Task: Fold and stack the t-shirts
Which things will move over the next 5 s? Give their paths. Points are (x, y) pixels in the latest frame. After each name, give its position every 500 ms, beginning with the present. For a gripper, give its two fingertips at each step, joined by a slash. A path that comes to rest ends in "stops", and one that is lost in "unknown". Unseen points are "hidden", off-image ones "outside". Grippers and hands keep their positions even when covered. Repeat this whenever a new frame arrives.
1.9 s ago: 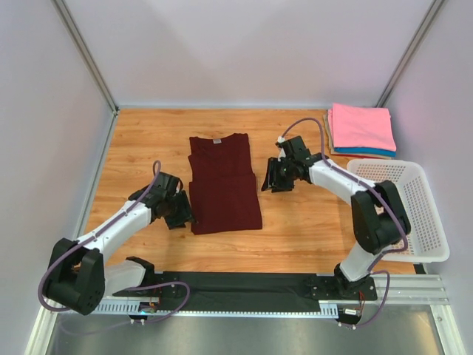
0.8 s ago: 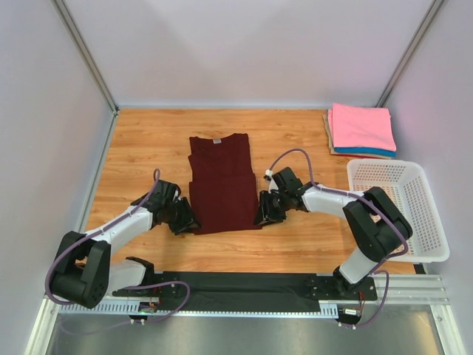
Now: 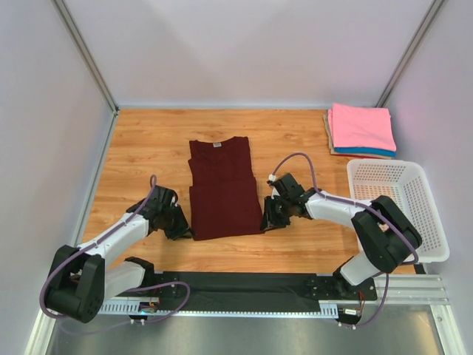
maroon t-shirt: (224, 190) (224, 190) (225, 191) (227, 194) (228, 195) (228, 195) (228, 195) (228, 194) (227, 187) (226, 175) (227, 170)
robot's left gripper: (191, 236)/(193, 235) (191, 238)/(195, 236) (193, 236)/(193, 236) (191, 240)/(193, 239) (191, 241)/(200, 236) (198, 241)/(201, 239) (197, 242)/(198, 241) (198, 235)/(198, 235) (194, 215)/(194, 215) (192, 180)/(192, 180) (196, 160)/(196, 160)
robot's right gripper: (261, 229)/(264, 229) (262, 231)/(266, 231) (267, 232)/(267, 232) (268, 234)/(268, 234) (267, 236)/(273, 236) (265, 236)/(269, 236) (267, 236)/(269, 236) (270, 234)/(270, 234) (269, 212)/(269, 212) (265, 178)/(265, 178) (261, 151)/(261, 151)

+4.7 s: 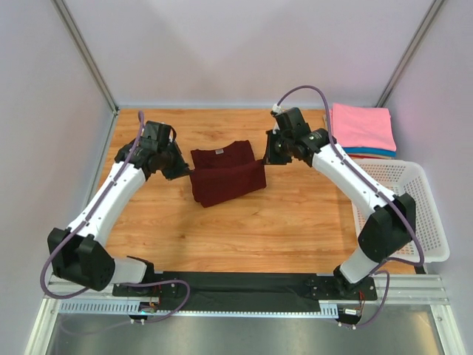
maroon t-shirt: (227, 173) (227, 167) (225, 159) (221, 151) (220, 147) (220, 148) (222, 155) (225, 181) (223, 188) stops
robot's left gripper: (191, 172)/(191, 172) (196, 152)/(196, 152) (189, 141)/(189, 141) (183, 136)/(183, 136) (175, 133)/(179, 129) (185, 155)/(191, 149) (198, 165)/(198, 165) (192, 197)/(194, 195) (181, 171)/(189, 167) (182, 169)/(190, 166) (189, 171)/(193, 170)
robot's right gripper: (264, 162)/(264, 162) (255, 143)/(255, 143) (244, 124)/(244, 124) (240, 113)/(240, 113) (240, 116)/(248, 118) (247, 137)/(255, 138) (250, 160)/(252, 161) (253, 199)/(258, 201) (253, 180)/(263, 179) (253, 169)/(260, 166) (249, 168)/(255, 166)

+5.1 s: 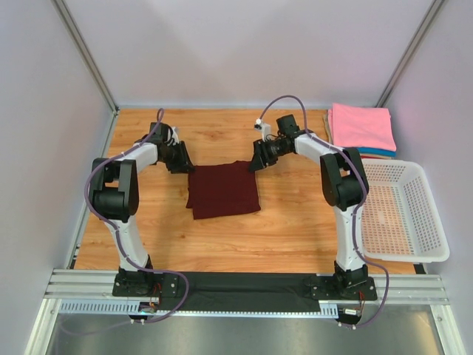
maroon t-shirt: (223, 189) (223, 189) (222, 183) (222, 175) (220, 173) (217, 172) (220, 175) (224, 181) stops
robot's left gripper: (188, 171)/(194, 169) (193, 164)/(193, 164) (191, 158)/(191, 158) (187, 157)/(187, 157) (177, 147)/(180, 145) (186, 151)/(190, 148) (192, 163)/(196, 160) (192, 161)/(197, 158) (197, 196)/(202, 194) (194, 192)/(200, 189) (187, 192)/(194, 188)
robot's right gripper: (249, 170)/(254, 168) (249, 165)/(250, 164) (249, 159)/(249, 159) (244, 144)/(245, 144) (244, 146)/(253, 144) (250, 175)/(259, 174) (253, 189)/(253, 189) (262, 192)/(265, 192) (239, 164)/(241, 164) (243, 157)/(247, 158) (248, 160)/(259, 163)

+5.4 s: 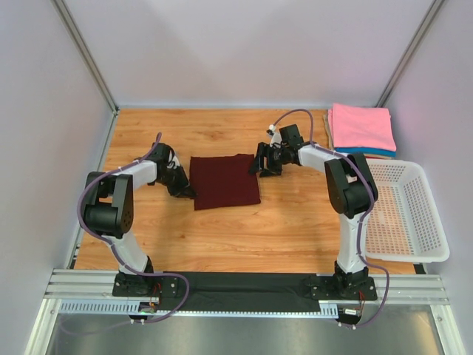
maroon t-shirt: (225, 181) (225, 181) (225, 181) (226, 181) (226, 181) (226, 182) (226, 182) (227, 182) (229, 181) (250, 169) (256, 164)
robot's left gripper: (195, 196)/(196, 195) (185, 196)/(195, 190) (199, 195)/(202, 192) (194, 199)/(203, 192) (196, 186)/(202, 183) (196, 197)/(203, 193) (195, 179)/(203, 174) (190, 188)/(198, 184) (189, 185)/(197, 181) (189, 180)/(197, 177) (188, 178)/(197, 175)
robot's right gripper: (249, 172)/(260, 175) (248, 173)/(258, 175) (248, 174)/(258, 176) (247, 174)/(257, 176) (247, 174)/(257, 176) (248, 174)/(257, 177) (249, 175)/(256, 177) (252, 178)/(254, 178) (255, 178)/(256, 178) (277, 164)/(277, 164) (282, 158)/(290, 158)

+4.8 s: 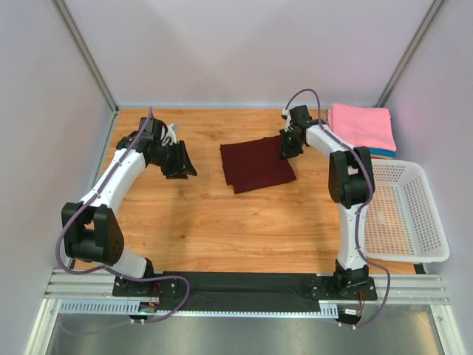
maroon t-shirt: (256, 164) (256, 164) (256, 164) (269, 161) (284, 154) (303, 146) (329, 131) (357, 122) (363, 125) stops
robot's left gripper: (188, 177)/(196, 174) (190, 179)/(198, 176) (191, 179)/(199, 176) (189, 178)/(197, 175) (188, 177)/(196, 174) (187, 177)/(195, 174) (186, 177)/(193, 173) (187, 177)/(194, 173) (190, 177)/(197, 174) (191, 175)/(198, 171) (193, 167)/(199, 165)
robot's right gripper: (283, 158)/(284, 158) (283, 156)/(292, 157) (279, 158)/(286, 159) (284, 160)/(284, 160) (308, 146)/(308, 146) (325, 133)/(325, 133) (349, 116)/(349, 116) (382, 110)/(382, 110) (378, 119)/(392, 122) (384, 103)/(407, 110) (355, 128)/(356, 129)

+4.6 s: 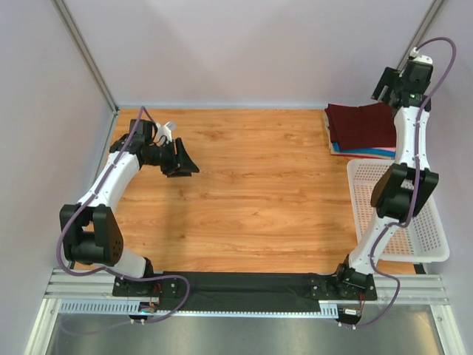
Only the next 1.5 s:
robot's left gripper: (192, 174)/(199, 170) (196, 165)/(203, 164) (194, 167)/(211, 174) (186, 177)/(204, 185)
robot's right gripper: (380, 95)/(403, 103) (342, 136)/(343, 137) (294, 158)/(316, 161) (297, 172)/(318, 176)

